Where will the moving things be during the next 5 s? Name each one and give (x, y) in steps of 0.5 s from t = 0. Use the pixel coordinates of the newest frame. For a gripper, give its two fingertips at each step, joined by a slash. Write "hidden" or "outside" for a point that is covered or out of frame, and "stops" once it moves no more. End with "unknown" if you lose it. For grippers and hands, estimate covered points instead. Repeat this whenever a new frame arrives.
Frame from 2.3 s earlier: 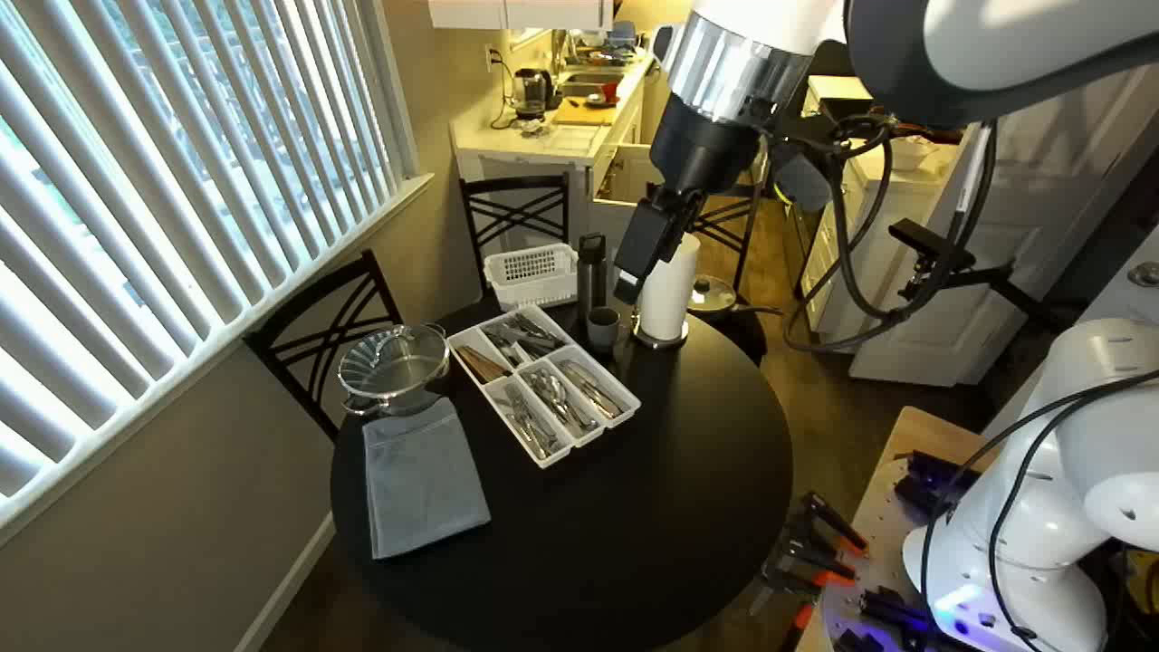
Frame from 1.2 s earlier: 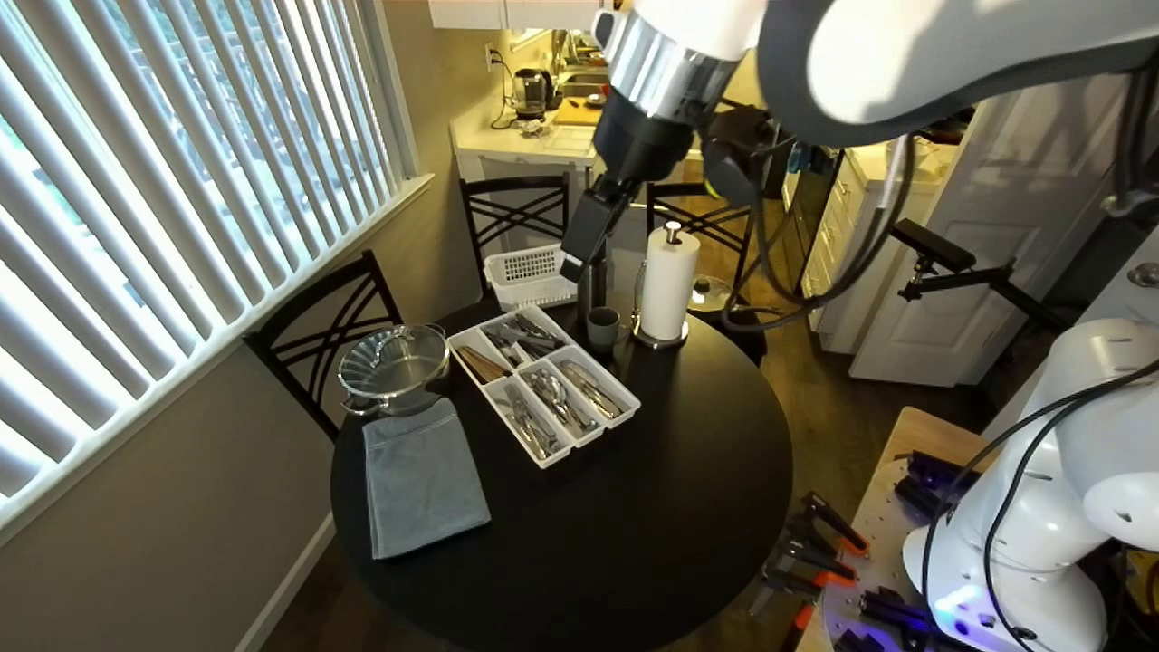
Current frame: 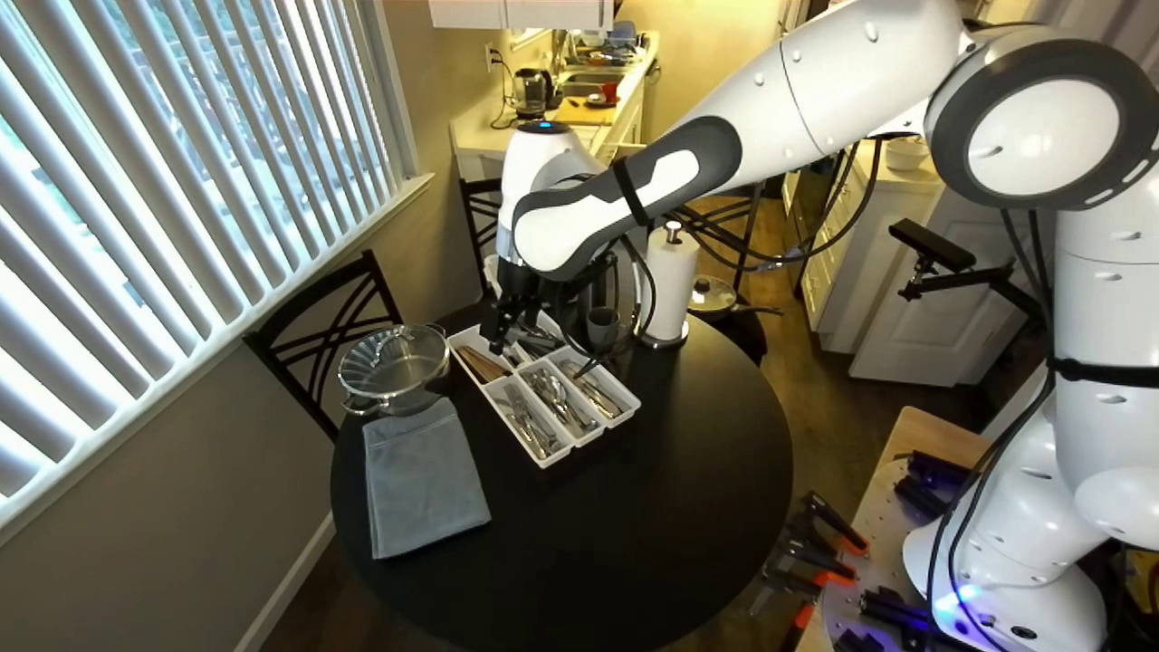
gripper: (529, 325)/(498, 350) (527, 325)/(494, 348) (535, 340)/(496, 355) (534, 366)/(496, 379) (529, 375)/(491, 387) (540, 385)/(504, 398) (552, 394)/(518, 409) (549, 401)/(519, 417) (547, 415)/(523, 428) stops

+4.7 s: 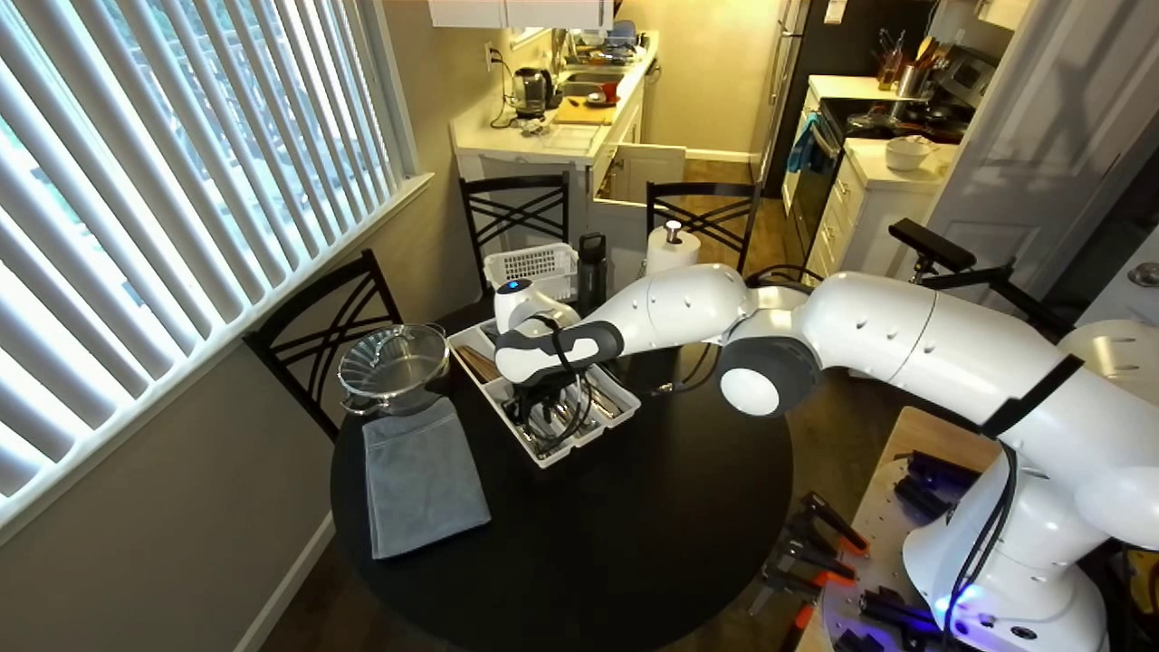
gripper: (548, 421)/(529, 431) (552, 420)/(532, 430) (553, 423)/(534, 433) (551, 425)/(531, 436) (555, 427)/(533, 438) (558, 426)/(533, 439) (543, 411)/(509, 429) (524, 393)/(487, 404) (538, 391)/(501, 400) (548, 404)/(510, 405) (545, 414)/(507, 410)

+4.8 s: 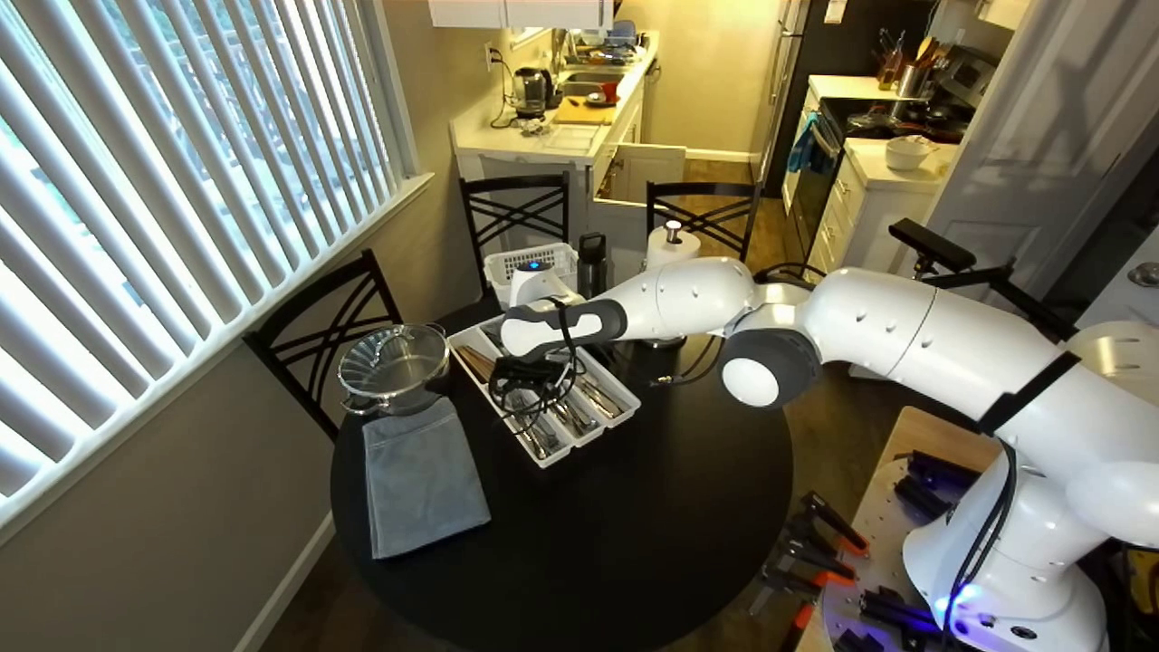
gripper: (544, 411)/(506, 407) (546, 418)/(509, 414) (550, 419)/(513, 415) (552, 420)/(515, 417) (557, 430)/(524, 428) (549, 438)/(532, 437) (545, 438)/(538, 439) (540, 436)/(540, 437) (538, 416)/(530, 419) (558, 426)/(539, 434) (546, 430)/(544, 431)

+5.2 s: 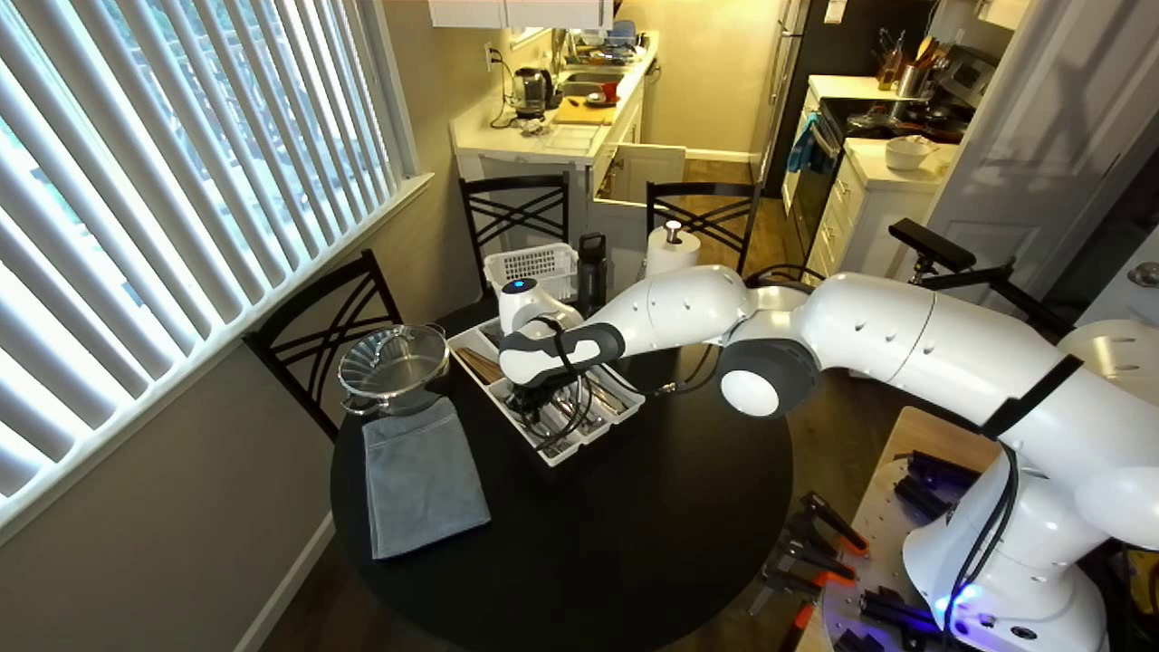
silver fork: (527, 418) (510, 393) (493, 392) (476, 393) (482, 419) (494, 451) (505, 473) (520, 486) (538, 502) (556, 502) (560, 500)
gripper: (536, 419)/(535, 420) (514, 388)/(513, 388) (499, 375)/(498, 375) (482, 386)/(480, 387) (481, 417)/(480, 418) (502, 462)/(501, 463) (515, 488)/(514, 489) (533, 506)/(531, 506) (550, 511)/(549, 512) (586, 514)/(567, 524) (606, 510)/(571, 531)

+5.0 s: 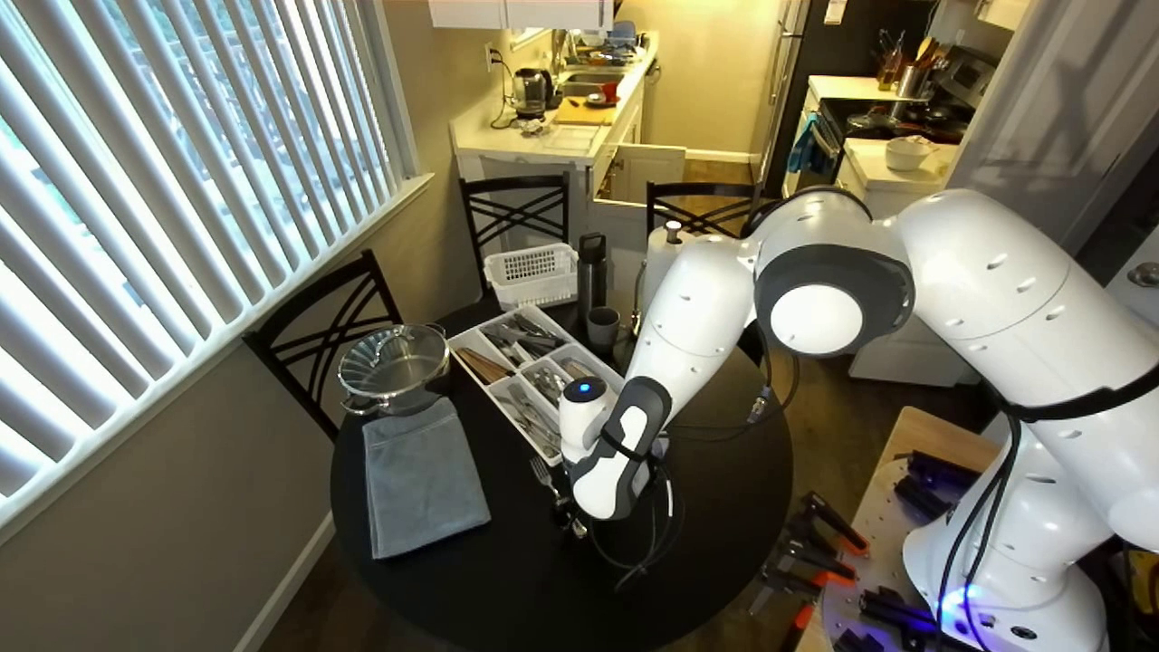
gripper: (606, 510)/(571, 531) (583, 486)/(545, 505) (584, 448)/(544, 463) (582, 401)/(544, 413) (571, 374)/(535, 383) (561, 369)/(525, 378) (565, 368)/(528, 377) (588, 339)/(558, 355) (568, 351)/(544, 370) (569, 362)/(543, 381) (569, 377)/(541, 393)

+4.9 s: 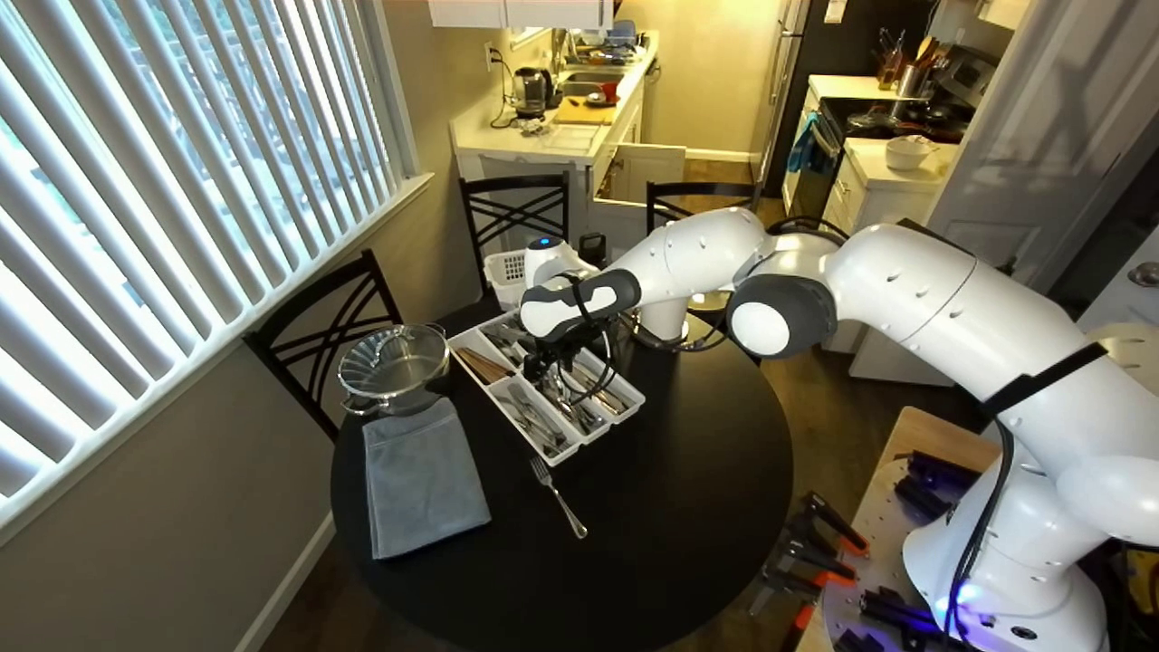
gripper: (569, 372)/(542, 389) (568, 388)/(535, 398) (571, 382)/(536, 387) (574, 383)/(546, 387) (573, 389)/(563, 390) (574, 397)/(573, 397) (579, 396)/(563, 400) (585, 396)/(556, 404) (582, 403)/(565, 410) (571, 402)/(566, 404) (567, 382)/(564, 383)

